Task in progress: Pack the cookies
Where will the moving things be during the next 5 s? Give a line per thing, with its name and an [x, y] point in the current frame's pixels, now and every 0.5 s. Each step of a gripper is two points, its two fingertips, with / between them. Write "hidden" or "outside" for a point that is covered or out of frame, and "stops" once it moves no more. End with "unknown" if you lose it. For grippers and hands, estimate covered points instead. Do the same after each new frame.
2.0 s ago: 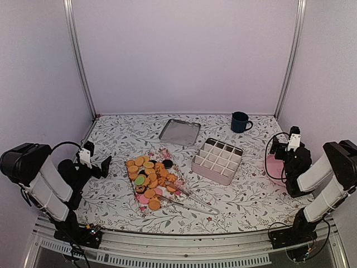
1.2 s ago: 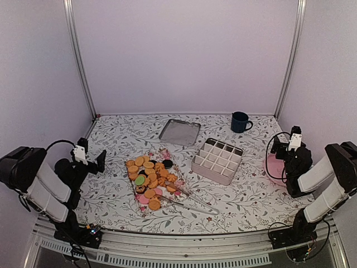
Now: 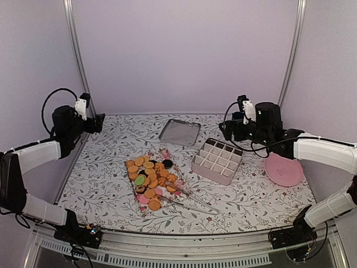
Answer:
metal tongs with white handle: [187, 200] [187, 200] [187, 200] [184, 197] [181, 192] [176, 185] [169, 185] [164, 185] [162, 185] [161, 184] [166, 162]
robot's left gripper: [86, 111]/[105, 116] [96, 132]/[112, 137] [99, 138]/[112, 142] [107, 133]/[121, 140] [134, 148]/[141, 163] [151, 157]/[150, 170] [151, 171]/[149, 179] [150, 169]/[148, 178] [148, 175]/[147, 180] [148, 179]/[148, 179] [147, 168]/[147, 168]
robot's right gripper: [220, 125]/[239, 123] [184, 171]/[199, 160] [187, 198]/[197, 189] [190, 203]/[194, 198] [191, 195]/[191, 195] [186, 182]/[187, 182] [178, 182]/[178, 182] [177, 183]/[177, 183] [175, 182]/[175, 181] [172, 185]/[174, 178] [174, 149]/[191, 130]

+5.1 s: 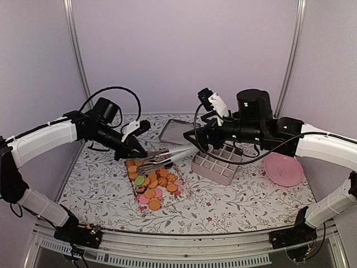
metal tongs with white handle: [167, 157] [170, 125] [170, 123] [170, 124] [170, 125] [169, 127] [169, 129] [171, 130] [173, 133] [174, 138] [175, 142]
robot's left gripper: [147, 156]/[147, 156] [149, 135]/[149, 135] [149, 136]/[149, 136] [149, 137]/[149, 137] [148, 138]/[148, 138] [148, 139]/[148, 139] [147, 141]/[147, 141] [147, 142]/[147, 142] [137, 132]/[139, 141] [115, 162]/[121, 171] [120, 163]/[126, 172]
robot's right gripper: [183, 137]/[200, 121] [193, 138]/[201, 128] [187, 131]/[190, 123] [184, 123]/[184, 118] [180, 121]/[180, 118] [187, 117]/[185, 115] [184, 123]/[181, 121] [180, 122]/[177, 121] [181, 124]/[181, 124] [178, 133]/[182, 131] [174, 138]/[179, 135]

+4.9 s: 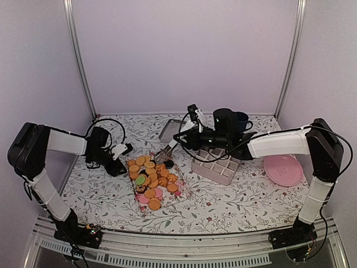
metal tongs with white handle: [175, 142] [175, 141] [175, 141] [174, 138] [173, 136] [173, 139] [174, 140] [174, 136] [174, 138] [174, 139] [176, 133]
orange swirl cookie: [160, 166] [161, 166] [162, 165] [162, 165] [162, 165] [162, 165] [163, 163] [163, 163] [163, 164] [164, 161] [168, 154]
robot's left gripper: [120, 163]/[125, 172] [123, 161]/[129, 170] [124, 157]/[130, 165] [120, 153]/[126, 161] stops
robot's right gripper: [174, 137]/[179, 135] [173, 140]/[178, 137] [173, 140]/[178, 137] [175, 137]/[179, 134] [172, 134]/[177, 131] [170, 139]/[176, 136] [171, 138]/[175, 135] [174, 130]/[178, 128] [172, 134]/[177, 132] [171, 137]/[174, 135] [173, 135]/[176, 133]

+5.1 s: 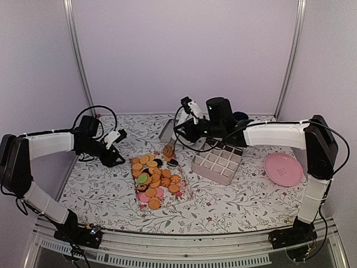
metal tongs with white handle: [177, 132] [213, 112] [217, 116] [218, 116] [218, 118] [221, 121] [223, 121] [236, 120] [237, 121] [224, 124] [214, 125]
pink tin with white dividers: [218, 161] [218, 161] [218, 161] [218, 161] [218, 161] [218, 161] [218, 161] [218, 161] [218, 161] [216, 164] [212, 169]
orange swirl cookie: [168, 152] [203, 132] [211, 136] [211, 136] [212, 138] [213, 142] [211, 143] [211, 143] [211, 143] [208, 145] [201, 152]
robot's right gripper: [176, 128]/[180, 126] [211, 108]/[216, 106] [216, 112]/[220, 110] [216, 112]/[220, 110] [217, 116]/[222, 114] [217, 117]/[223, 114] [219, 116]/[226, 113] [237, 114]/[242, 112] [236, 116]/[241, 115] [221, 119]/[225, 118] [206, 126]/[209, 125]

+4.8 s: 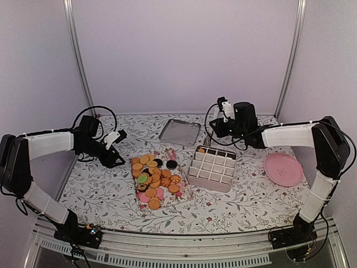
metal tongs with white handle: [213, 127] [217, 121] [218, 117] [196, 129] [176, 141] [175, 145] [175, 149] [175, 151] [176, 155] [174, 157] [172, 159]
orange swirl cookie: [201, 151] [200, 154] [199, 157] [199, 157] [199, 157] hidden hidden hidden hidden hidden hidden
robot's left gripper: [118, 155]/[124, 163] [117, 155]/[124, 163] [125, 157]/[131, 165] [127, 152]/[133, 160] [107, 135]/[119, 147] [102, 136]/[116, 148] [104, 137]/[117, 149] stops
robot's right gripper: [210, 123]/[214, 123] [204, 126]/[208, 125] [221, 109]/[225, 109] [208, 117]/[213, 115] [171, 139]/[176, 136] [169, 142]/[175, 139] [170, 144]/[177, 141] [170, 145]/[178, 142] [172, 149]/[177, 146] [174, 148]/[178, 147] [167, 156]/[173, 152]

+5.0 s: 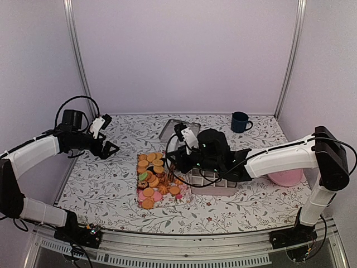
metal tongs with white handle: [172, 159] [168, 162] [166, 166] [166, 168] [183, 140] [206, 130] [214, 136] [215, 135] [215, 136] [214, 138] [205, 143]
orange swirl cookie: [163, 189] [163, 189] [164, 190] [164, 190] [178, 162] [200, 151] [209, 156] stops
robot's right gripper: [167, 155]/[173, 152] [164, 154]/[172, 150] [160, 162]/[167, 157] [160, 162]/[166, 158] [175, 132]/[181, 129] [204, 122]/[211, 120] [211, 128]/[217, 126] [212, 126]/[219, 124] [210, 126]/[219, 124] [205, 121]/[214, 118] [194, 121]/[202, 118]

